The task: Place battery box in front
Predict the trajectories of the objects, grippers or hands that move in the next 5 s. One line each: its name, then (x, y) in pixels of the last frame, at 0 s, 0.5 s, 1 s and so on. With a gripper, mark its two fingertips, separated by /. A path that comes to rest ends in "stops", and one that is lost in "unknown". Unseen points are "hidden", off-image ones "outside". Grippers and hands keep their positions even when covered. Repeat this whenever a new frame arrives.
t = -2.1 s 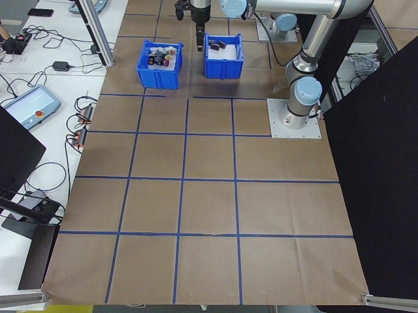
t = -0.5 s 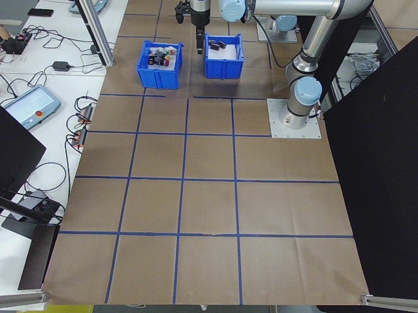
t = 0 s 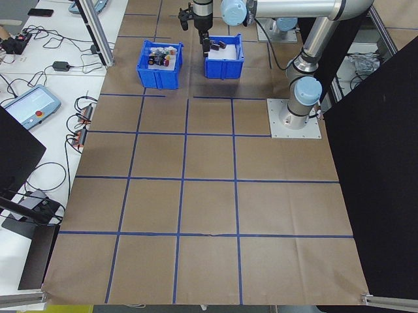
blue bin with colorful buttons: (160, 65) (160, 65) (160, 65) (160, 65) (160, 65) (160, 65) (160, 65) (159, 59) (157, 47) (156, 34) (162, 23)
blue bin with dark batteries: (224, 57) (224, 57) (224, 57) (224, 57) (224, 57) (224, 57) (224, 57) (224, 57) (224, 57) (224, 57) (209, 60)
left gripper: outside outside outside (165, 25)/(182, 30) (167, 39)/(185, 42) (170, 53)/(187, 55) (171, 62)/(187, 62) (172, 57)/(184, 57) (171, 41)/(180, 42) (171, 26)/(176, 26) outside
right gripper: (206, 57)/(202, 45) (222, 54)/(213, 44) (238, 51)/(224, 43) (250, 48)/(233, 42) (251, 46)/(234, 43) (252, 45)/(235, 43) (252, 45)/(235, 44) (250, 47)/(236, 47) (247, 49)/(236, 49) (243, 52)/(236, 52) (228, 56)/(222, 55)

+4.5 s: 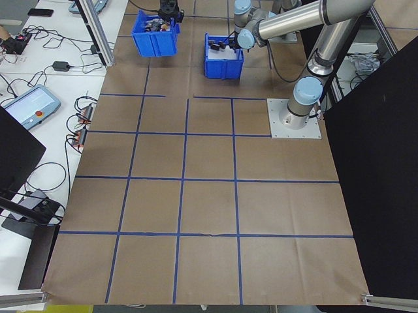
blue bin with colorful buttons: (155, 34) (163, 22) (170, 11) (177, 2) (184, 2) (190, 2) (199, 2) (210, 4) (212, 16) (213, 28) (214, 40)
blue bin with dark batteries: (224, 57) (208, 60) (193, 64) (179, 66) (171, 64) (163, 61) (157, 59) stops
right gripper: (243, 52)/(236, 52) (228, 56)/(222, 55) (213, 59)/(208, 58) (200, 61)/(195, 59) (192, 55)/(186, 54) (184, 50)/(178, 48) (178, 45)/(170, 43) (182, 42)/(168, 37) (191, 46)/(178, 35) (197, 47)/(189, 36) (203, 48)/(200, 38)

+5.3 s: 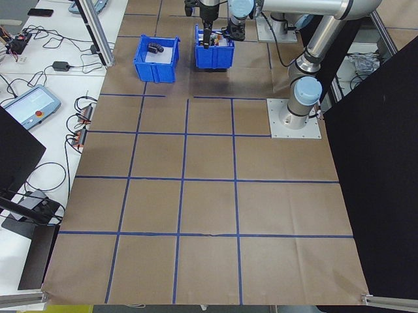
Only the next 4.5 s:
left gripper: (230, 44)/(234, 44) (228, 44)/(236, 44) (227, 44)/(237, 44) (224, 40)/(236, 40) (221, 26)/(231, 27) outside outside outside outside outside
right gripper: (206, 49)/(207, 38) (208, 50)/(208, 39) (209, 51)/(209, 40) (210, 53)/(211, 42) (211, 56)/(212, 44) stops

